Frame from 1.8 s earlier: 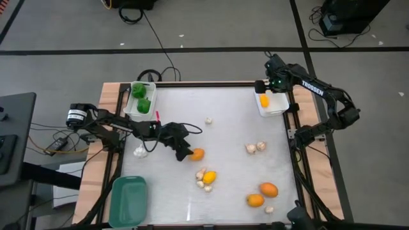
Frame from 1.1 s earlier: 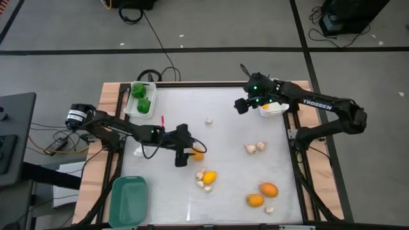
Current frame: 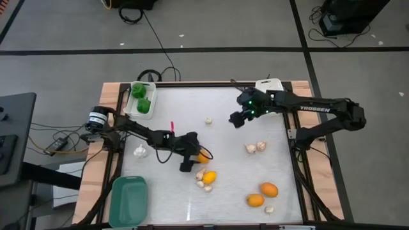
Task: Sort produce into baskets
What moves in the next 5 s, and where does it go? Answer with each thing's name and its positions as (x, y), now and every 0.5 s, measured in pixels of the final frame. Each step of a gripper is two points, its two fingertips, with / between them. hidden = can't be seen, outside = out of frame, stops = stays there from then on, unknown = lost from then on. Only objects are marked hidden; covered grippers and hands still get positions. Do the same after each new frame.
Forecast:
orange fruit: (201, 156) (206, 152) (206, 148) (206, 148) (213, 133) (236, 107) (255, 93) (261, 92) (262, 91) hidden hidden
robot's left gripper: (203, 150)/(201, 163) (204, 146)/(204, 158) (203, 142)/(205, 154) (203, 143)/(205, 154) (202, 143)/(205, 153) (197, 137)/(202, 145) (200, 136)/(203, 144) (201, 134)/(204, 143) (199, 135)/(202, 145) (199, 138)/(200, 148) (202, 152)/(201, 162)
robot's right gripper: (229, 122)/(237, 117) (210, 147)/(212, 136) (207, 154)/(209, 143) (207, 152)/(210, 142) (208, 145)/(212, 137) (231, 111)/(240, 106) (258, 92)/(269, 91) (256, 94)/(269, 94) (250, 89)/(263, 90) (230, 110)/(240, 109) (234, 137)/(242, 132)

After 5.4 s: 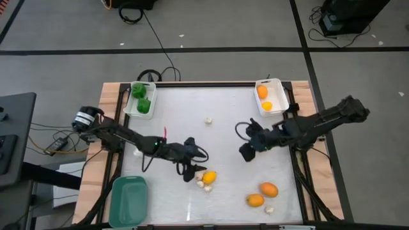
yellow lemon: (209, 177) (209, 177) (209, 177) (210, 172) (212, 167) (216, 162) (219, 159) (219, 159) (223, 150) (230, 136) (245, 122)
robot's left gripper: (206, 158)/(207, 169) (213, 165)/(215, 176) (211, 172)/(212, 183) (211, 168)/(214, 177) (214, 163)/(217, 172) (219, 158)/(220, 168) (224, 154)/(222, 166) (226, 151)/(225, 164) (225, 150)/(224, 162) (211, 136)/(213, 149) (203, 128)/(205, 138)
robot's right gripper: (240, 151)/(248, 144) (241, 153)/(249, 146) (245, 161)/(253, 154) (244, 162)/(252, 156) (240, 162)/(248, 156) (235, 164)/(242, 160) (225, 156)/(230, 153) (216, 159)/(222, 155) (215, 160)/(219, 158) (224, 136)/(230, 135) (252, 103)/(261, 104)

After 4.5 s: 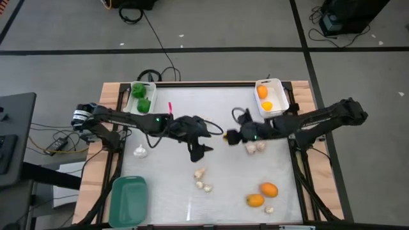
yellow lemon: (230, 136) (245, 122) (259, 107) hidden (265, 102) stops
orange fruit: (269, 190) (269, 190) (269, 190) (269, 190) (269, 190) (269, 190) (269, 190) (269, 190) (266, 181) (263, 170) hidden
robot's left gripper: (211, 136)/(213, 149) (203, 128)/(205, 138) (195, 132)/(198, 141) (206, 129)/(208, 139) (214, 131)/(214, 142) (215, 145)/(214, 155) (214, 150)/(214, 161) (214, 152)/(213, 162) (210, 153)/(210, 163) (211, 145)/(212, 154) (211, 138)/(213, 146)
robot's right gripper: (224, 136)/(230, 135) (252, 103)/(261, 104) (264, 94)/(275, 96) (253, 101)/(264, 102) (233, 128)/(241, 125) (256, 168)/(261, 161) (268, 185)/(272, 174) (268, 193)/(273, 178) (269, 192)/(274, 178) (257, 178)/(263, 169) (251, 121)/(260, 117)

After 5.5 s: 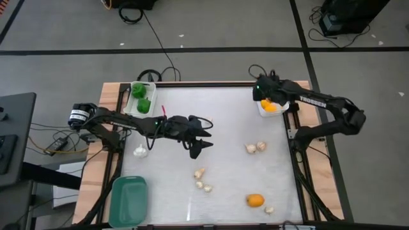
yellow-orange fruit: (255, 200) (255, 200) (255, 200) (255, 200) (255, 200) (255, 200) (255, 200) (254, 200) (249, 191) (242, 176) hidden
robot's left gripper: (211, 136)/(213, 144) (205, 136)/(207, 144) (206, 134)/(209, 143) (208, 136)/(211, 144) (209, 138)/(211, 146) (205, 139)/(209, 147) (205, 138)/(209, 146) (205, 138)/(209, 146) (209, 139)/(211, 148) (206, 137)/(209, 145) (202, 132)/(205, 140)
robot's right gripper: (265, 93)/(276, 93) (266, 94)/(279, 93) (246, 106)/(258, 103) (239, 156)/(245, 146) (248, 183)/(249, 169) (260, 192)/(260, 178) (264, 205)/(261, 188) (258, 211)/(255, 193) (250, 204)/(250, 193) (238, 158)/(245, 150) (249, 111)/(259, 109)

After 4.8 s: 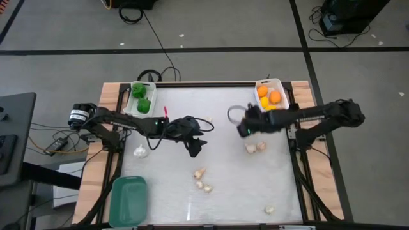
small garlic bulb: (208, 121) (208, 121) (208, 121) (208, 121) (208, 121) (208, 121) (208, 121) (205, 121) (200, 130) (198, 134) (197, 136)
robot's left gripper: (203, 134)/(207, 142) (202, 138)/(205, 146) (202, 141)/(205, 149) (188, 138)/(190, 146) (193, 135)/(197, 141) (193, 137)/(198, 142) (193, 132)/(199, 138) (189, 124)/(194, 132) (190, 126)/(193, 136) (201, 128)/(202, 139) (192, 126)/(195, 137)
robot's right gripper: (246, 124)/(255, 120) (259, 100)/(270, 100) (266, 102)/(279, 102) (229, 104)/(240, 100) (212, 123)/(217, 115) (208, 127)/(211, 119) (208, 124)/(209, 120) (203, 125)/(204, 123) (200, 131)/(200, 129) (199, 140)/(199, 139) (198, 140)/(198, 139)

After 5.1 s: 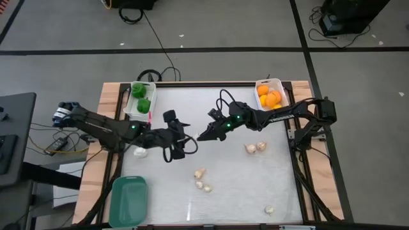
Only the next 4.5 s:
robot's left gripper: (190, 125)/(193, 137) (196, 128)/(197, 140) (195, 133)/(197, 148) (196, 128)/(199, 144) (199, 128)/(201, 141) (200, 128)/(201, 138) (183, 126)/(187, 133) (157, 146)/(162, 152) (147, 160)/(152, 166) (139, 173)/(144, 179)
robot's right gripper: (197, 140)/(197, 139) (198, 144)/(198, 143) (199, 143)/(198, 142) (199, 137)/(197, 136) (199, 138)/(198, 137) (199, 137)/(198, 137) (198, 120)/(198, 119) (201, 118)/(202, 117) (202, 121)/(203, 119) (202, 121)/(203, 120)

